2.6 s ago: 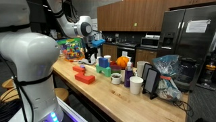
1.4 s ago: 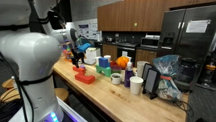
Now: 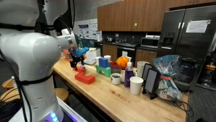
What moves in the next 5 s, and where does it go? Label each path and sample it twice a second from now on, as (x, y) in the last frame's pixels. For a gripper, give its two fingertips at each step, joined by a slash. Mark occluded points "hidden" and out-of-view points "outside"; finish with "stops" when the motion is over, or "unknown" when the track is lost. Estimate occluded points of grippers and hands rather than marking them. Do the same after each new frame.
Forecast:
red rectangular block: (79, 70) (79, 70) (79, 70) (79, 70) (79, 70) (80, 68) (79, 66) (79, 64) (80, 61) (83, 57) (87, 54)
gripper: (83, 65)/(77, 70) (84, 65)/(78, 70) (86, 66)/(79, 71) (86, 67)/(80, 72) (86, 70)/(81, 73) (85, 70)/(82, 72) (84, 70)/(81, 72) (84, 67)/(80, 69) (85, 63)/(81, 64) (88, 58)/(85, 60) (92, 56)/(89, 58)

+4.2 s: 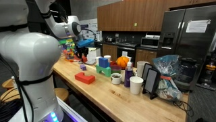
red rectangular block: (81, 59) (84, 55) (88, 54) (93, 53) (97, 53) (99, 54) (100, 55) (102, 54) (102, 55) stops
gripper: (86, 60)/(83, 62) (90, 57)/(87, 59) (94, 56)/(91, 57) (99, 55)/(96, 57) (104, 54)/(101, 57) (105, 55)/(103, 58) (107, 56)/(104, 58) (108, 55)/(105, 57) (109, 56)/(106, 58) stops

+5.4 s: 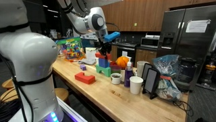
gripper: (109, 57)/(107, 59) (110, 56)/(105, 59) (111, 55)/(104, 59) (110, 54)/(104, 59) (107, 53)/(101, 58) (102, 52)/(98, 57) (99, 53)/(94, 58) (98, 52)/(94, 58) (92, 49)/(88, 55) (82, 53)/(79, 59) (77, 61)/(72, 66)

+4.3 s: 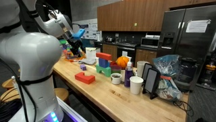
gripper: (85, 50)/(82, 56) (78, 59)/(74, 64) (78, 61)/(72, 66) (81, 59)/(74, 64) (81, 61)/(74, 66) (78, 65)/(70, 69) (80, 62)/(71, 65) (86, 59)/(79, 63) (86, 60)/(78, 63) (84, 64)/(76, 66) (85, 65)/(77, 68)

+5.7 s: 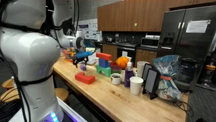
small purple block: (83, 68) (83, 68) (83, 68) (82, 68) (82, 67) (80, 64) (81, 58) (82, 53) (85, 49) (89, 47) (92, 46)
gripper: (85, 66)/(77, 68) (86, 65)/(78, 68) (86, 66)/(78, 68) (84, 67)/(81, 68) (84, 67)/(80, 68) (81, 64)/(77, 65) (79, 57)/(75, 58) (80, 51)/(77, 52) (85, 48)/(81, 50) (90, 46)/(86, 48) (95, 45)/(91, 47)

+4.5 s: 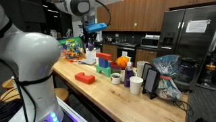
small purple block: (90, 46) (93, 46) (94, 43) (95, 41) (97, 42) (99, 45) (101, 46) (102, 47) (102, 49) stops
gripper: (91, 46)/(87, 48) (95, 45)/(91, 47) (96, 43)/(93, 44) (97, 39)/(95, 41) (99, 41)/(96, 42) (102, 44)/(99, 45) (103, 46)/(100, 47) (105, 46)/(102, 47) (105, 48)/(102, 49) (104, 50)/(101, 51) (104, 50)/(101, 51)

